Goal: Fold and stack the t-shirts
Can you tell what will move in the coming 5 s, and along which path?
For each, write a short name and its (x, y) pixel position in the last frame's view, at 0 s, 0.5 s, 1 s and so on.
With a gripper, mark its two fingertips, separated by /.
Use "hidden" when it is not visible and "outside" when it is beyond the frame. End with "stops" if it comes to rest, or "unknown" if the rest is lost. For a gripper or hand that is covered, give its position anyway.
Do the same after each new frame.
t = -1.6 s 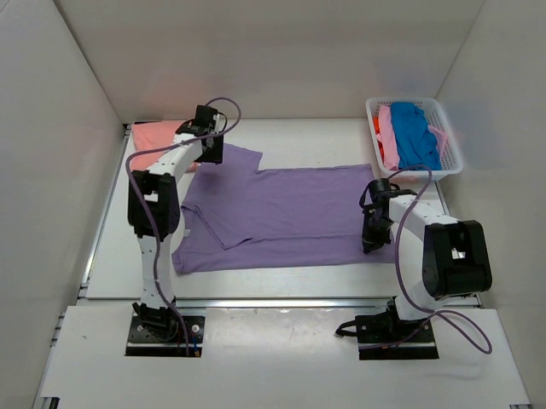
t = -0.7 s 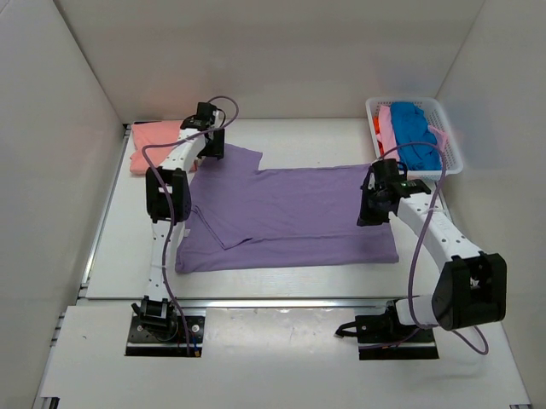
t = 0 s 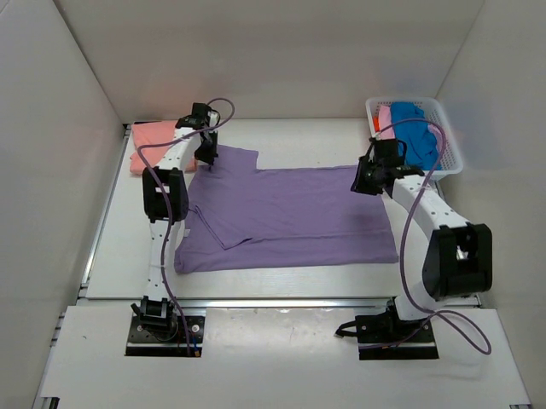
purple t-shirt: (277, 215) (278, 215) (278, 216) (279, 219) (282, 226) (284, 233) stops
robot's left gripper: (213, 164)/(213, 164) (218, 170)/(218, 170) (220, 166)/(220, 166) (219, 167)/(219, 167) (203, 164)/(203, 164) (201, 207)/(201, 207) (201, 223)/(201, 223) (197, 229)/(198, 229) stops
robot's right gripper: (352, 189)/(357, 190) (353, 161)/(364, 165) (347, 164)/(360, 170) (351, 169)/(352, 170) (353, 180)/(355, 180) (364, 206)/(367, 207) (366, 215)/(367, 216) (367, 231)/(370, 234) (378, 210)/(382, 214) (367, 207)/(373, 210) (374, 212)/(376, 213)

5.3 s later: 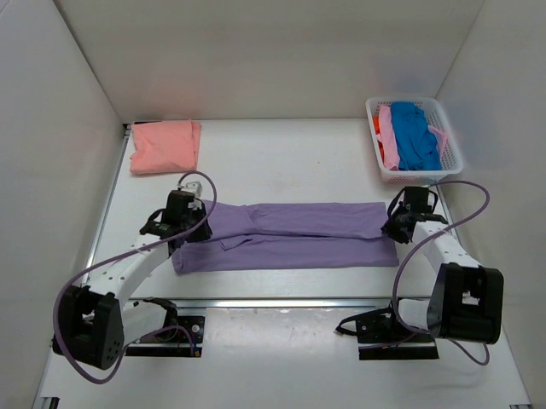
purple t-shirt: (284, 236) (284, 236) (290, 233) (292, 234) (293, 233) (302, 219) (290, 211) (282, 216) stops
robot's left gripper: (207, 233)/(211, 232) (216, 245)/(221, 244) (222, 235)/(226, 234) (223, 234)/(226, 234) (224, 232)/(228, 231) (240, 192)/(244, 191) (268, 156)/(269, 156) (259, 149)/(259, 148) (258, 131)/(260, 130) (261, 161)/(265, 160) (260, 169)/(263, 168)
robot's right gripper: (385, 230)/(390, 234) (370, 210)/(377, 212) (371, 221)/(377, 222) (387, 230)/(393, 232) (378, 218)/(381, 219) (362, 227)/(364, 228) (302, 247)/(303, 248) (299, 259)/(300, 260) (296, 244)/(297, 244) (320, 248)/(322, 248) (318, 272)/(320, 272)

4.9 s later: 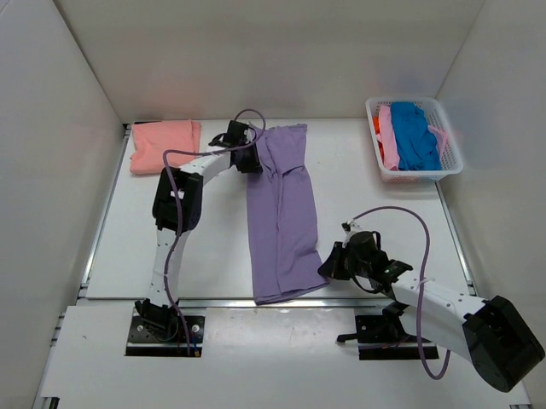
purple t-shirt: (282, 214) (285, 208) (286, 207) (286, 207) (286, 208) (287, 210) (286, 197) (286, 182) stops
robot's left gripper: (258, 172)/(261, 171) (264, 160)/(268, 159) (235, 197)/(245, 196) (222, 267)/(232, 264) (244, 279)/(254, 277) (257, 286)/(257, 286) (255, 259)/(255, 259) (252, 179)/(259, 177) (239, 196)/(246, 193) (251, 173)/(258, 171) (257, 177)/(263, 175)
robot's right gripper: (319, 271)/(320, 271) (316, 271)/(320, 271) (313, 235)/(325, 235) (324, 282)/(335, 286) (315, 282)/(324, 286) (318, 293)/(320, 294) (315, 271)/(317, 272) (314, 185)/(318, 187) (324, 202)/(334, 206) (321, 198)/(330, 202) (321, 190)/(326, 194)

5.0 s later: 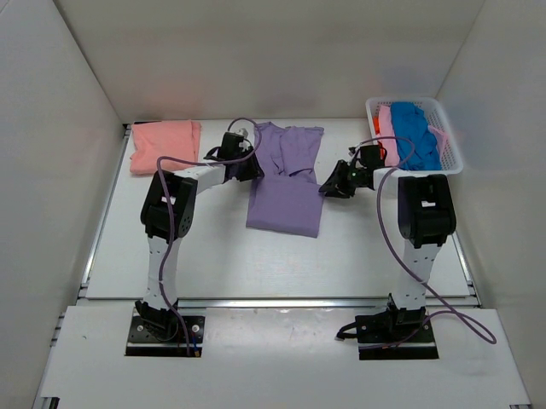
purple t-shirt: (286, 180) (286, 179) (285, 179) (283, 180) (284, 179) (284, 178) (284, 178) (284, 178) (285, 186) (284, 219) (284, 215)
robot's left gripper: (257, 177)/(263, 175) (263, 175)/(263, 175) (255, 181)/(255, 181) (244, 174)/(244, 174) (245, 179)/(245, 179) (239, 165)/(246, 162) (239, 219)/(248, 216) (246, 229)/(254, 223) (250, 235)/(250, 235) (246, 262)/(246, 262) (244, 252)/(244, 252)
robot's right gripper: (321, 190)/(326, 194) (321, 187)/(322, 188) (316, 182)/(318, 183) (314, 183)/(316, 183) (316, 174)/(318, 175) (315, 164)/(321, 165) (324, 223)/(333, 229) (312, 226)/(320, 232) (314, 236)/(316, 237) (317, 270)/(319, 271) (324, 264)/(326, 265)

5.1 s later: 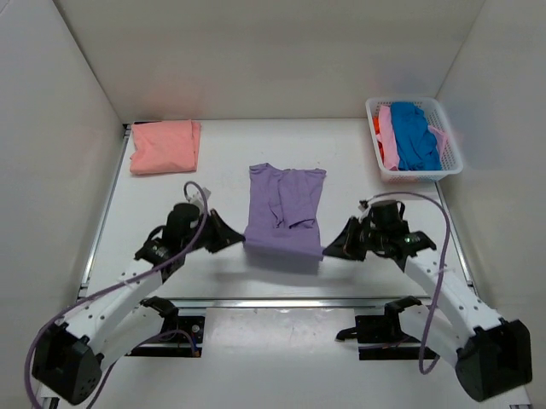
purple t-shirt: (284, 215) (286, 199) (286, 199) (286, 199) (283, 198) (280, 198) (280, 198) (280, 198) (281, 198) (234, 169) (189, 141)
robot's left gripper: (243, 237)/(243, 237) (249, 159)/(255, 155) (244, 177)/(253, 171) (254, 180)/(268, 177) (247, 186)/(266, 184) (240, 187)/(259, 183) (236, 193)/(254, 189) (244, 191)/(260, 188) (256, 190)/(256, 190) (218, 140)/(218, 140) (177, 114)/(177, 114)
robot's right gripper: (324, 252)/(326, 253) (323, 166)/(328, 169) (324, 173)/(333, 177) (324, 182)/(333, 187) (326, 175)/(335, 180) (327, 195)/(335, 200) (325, 197)/(332, 202) (326, 200)/(333, 204) (330, 199)/(336, 204) (329, 187)/(335, 191) (327, 186)/(332, 190)

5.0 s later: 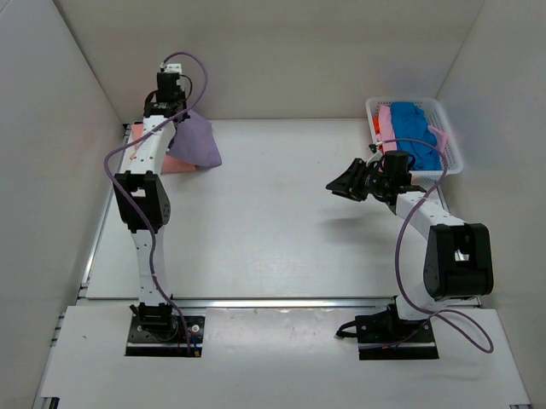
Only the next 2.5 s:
purple t-shirt: (189, 141) (173, 141) (162, 128) (157, 127) (156, 142) (148, 145)
robot's left gripper: (177, 114)/(177, 114) (149, 119)/(149, 119) (144, 101)/(144, 101) (135, 104)/(135, 104) (137, 127)/(160, 119) (211, 182)/(234, 179)
robot's right gripper: (327, 186)/(332, 190) (315, 189)/(321, 193) (307, 196)/(313, 200) (306, 196)/(312, 200) (306, 207)/(313, 210) (333, 198)/(341, 201)

